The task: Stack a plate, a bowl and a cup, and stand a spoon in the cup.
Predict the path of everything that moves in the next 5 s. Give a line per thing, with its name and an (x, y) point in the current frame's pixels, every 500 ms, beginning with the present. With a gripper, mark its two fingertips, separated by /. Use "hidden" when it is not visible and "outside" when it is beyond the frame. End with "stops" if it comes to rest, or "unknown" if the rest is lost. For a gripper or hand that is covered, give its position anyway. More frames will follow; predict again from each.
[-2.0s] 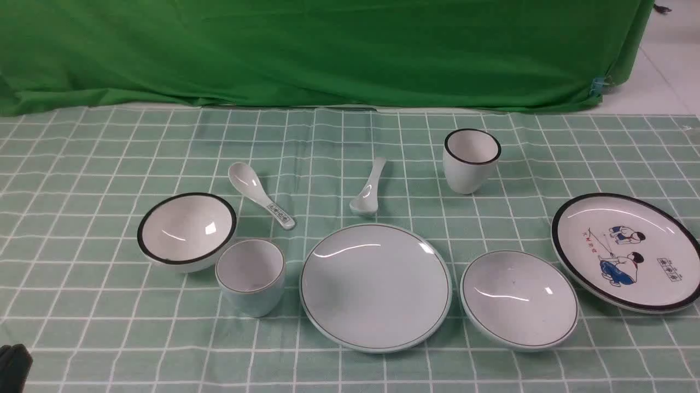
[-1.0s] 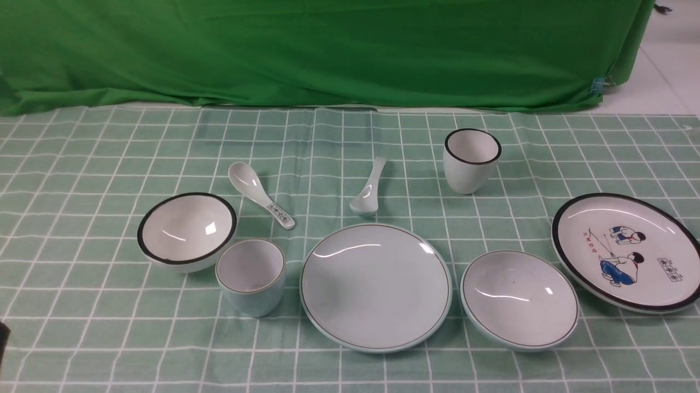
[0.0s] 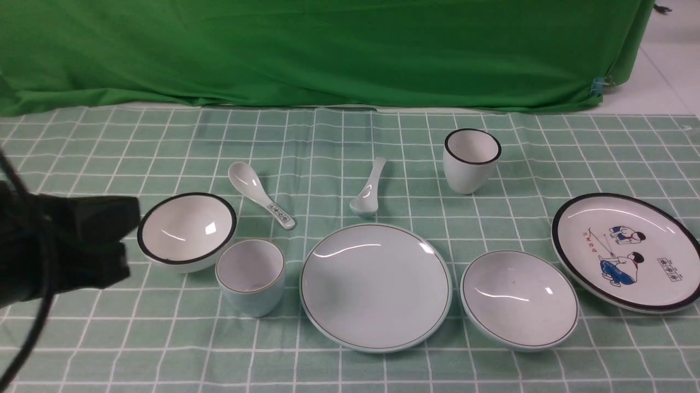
pale blue shallow bowl: (520, 300) (520, 300) (520, 300) (520, 300) (520, 300) (521, 298) (460, 282) (401, 267) (386, 266) (380, 272) (380, 272)
robot's left gripper: (136, 214)/(138, 214) (182, 228)/(183, 229) (176, 233)/(177, 234) (145, 237)/(146, 238) (109, 246)/(111, 247) (109, 252)/(111, 253) (110, 254)/(111, 255) (110, 254)/(111, 255) (110, 254)/(111, 255) (141, 279)/(142, 280) (257, 292)/(258, 293)
robot's right gripper: outside outside outside (535, 293)/(552, 280) (475, 317)/(497, 289) (472, 327)/(485, 308) (459, 296)/(463, 290) (353, 289)/(357, 283) (343, 308)/(355, 289) (342, 272)/(373, 229) (490, 274)/(492, 270)

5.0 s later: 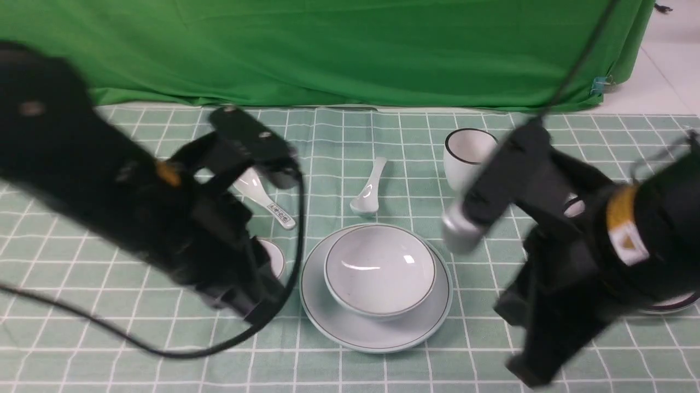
pale blue cup: (252, 277) (250, 277) (253, 261) (306, 215) (371, 238) (376, 248) (381, 255) stops
robot's left gripper: (257, 292)/(258, 293) (259, 261)/(269, 278) (263, 293)/(266, 298) (355, 229)/(357, 232) (385, 261)/(387, 264) (388, 271)/(389, 274) (382, 264)/(393, 285) (385, 188)/(406, 219) (361, 154)/(362, 155) (388, 137)/(397, 143) (375, 149)/(402, 167)
robot's right gripper: (490, 274)/(492, 270) (558, 371)/(561, 365) (557, 373)/(563, 365) (555, 371)/(560, 362) (556, 372)/(561, 363) (555, 371)/(562, 361) (544, 363)/(554, 348) (525, 332)/(555, 295) (548, 316)/(577, 285) (586, 349)/(614, 316) (590, 352)/(618, 320)

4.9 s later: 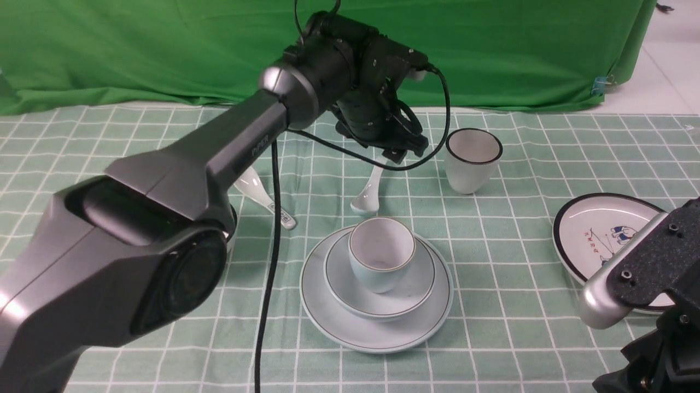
plain white ceramic spoon: (369, 189) (369, 189) (371, 189) (364, 168) (358, 147) (373, 147) (394, 162) (396, 198) (392, 219) (394, 229) (395, 230)
robot's left gripper: (376, 143)/(403, 161) (374, 163)/(400, 180) (377, 180)/(394, 191) (370, 180)/(379, 184) (376, 134)/(385, 139) (386, 140)/(398, 147) (431, 162)/(443, 170) (435, 201)/(446, 208) (429, 215)/(442, 225) (421, 203)/(446, 223) (308, 185)/(311, 186)
robot's right gripper: (590, 352)/(618, 320) (589, 361)/(616, 329) (589, 364)/(616, 331) (589, 365)/(615, 332) (600, 354)/(619, 330) (622, 325)/(643, 301) (617, 318)/(639, 296) (617, 318)/(639, 296) (617, 318)/(639, 296) (616, 316)/(638, 294) (637, 271)/(651, 258)

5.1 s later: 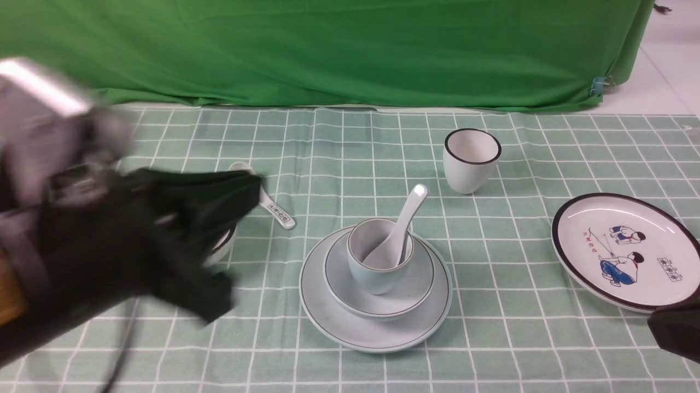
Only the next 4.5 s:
robot's left gripper: (250, 190)/(250, 191) (118, 323)/(119, 324) (136, 362)/(137, 363) (137, 363)/(138, 364) (137, 363)/(138, 364) (137, 363)/(138, 364) (137, 363)/(138, 364) (31, 302)/(32, 302) outside outside
robot's right gripper: (649, 280)/(654, 276) (642, 291)/(646, 289) (640, 281)/(647, 277) outside outside outside outside stops

